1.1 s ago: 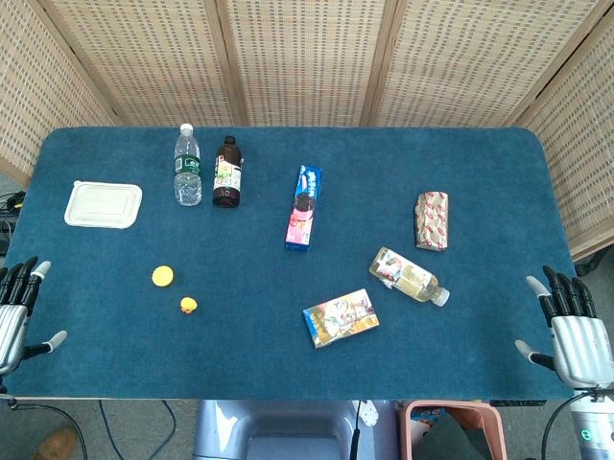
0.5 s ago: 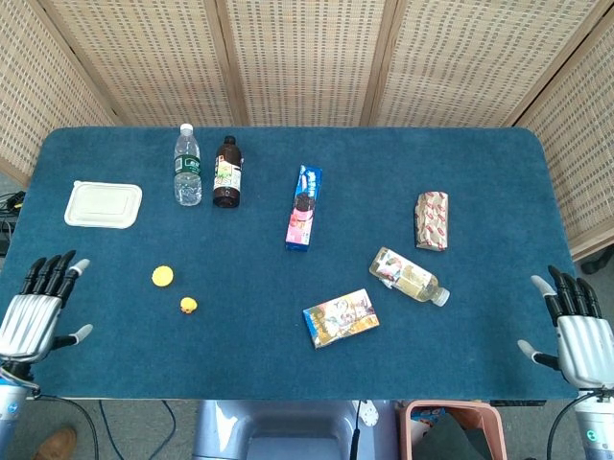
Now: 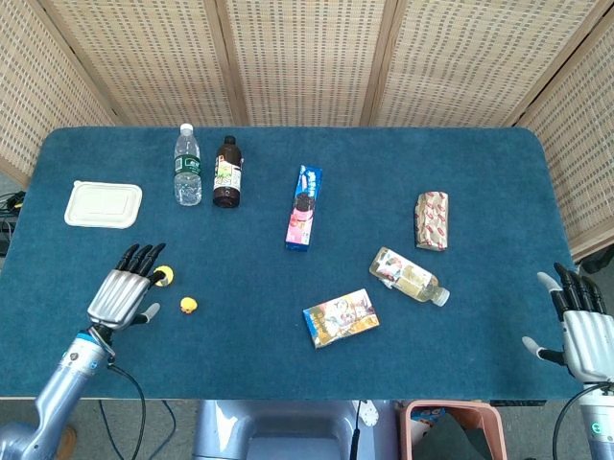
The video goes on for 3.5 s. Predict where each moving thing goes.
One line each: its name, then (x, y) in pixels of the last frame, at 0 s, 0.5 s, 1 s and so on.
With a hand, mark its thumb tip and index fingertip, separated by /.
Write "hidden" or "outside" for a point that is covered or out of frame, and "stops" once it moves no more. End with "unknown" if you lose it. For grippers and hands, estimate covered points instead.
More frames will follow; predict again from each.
small yellow duck toy: (189, 306) (189, 306) (189, 306) (189, 307) (175, 276) (165, 271) stops
left robot hand: (157, 306)/(166, 278) (174, 311)/(180, 291) (182, 312)/(189, 295) (183, 312)/(188, 297) (168, 284)/(172, 266) (159, 277)/(162, 261) (157, 280)/(159, 264) (156, 290)/(157, 239)

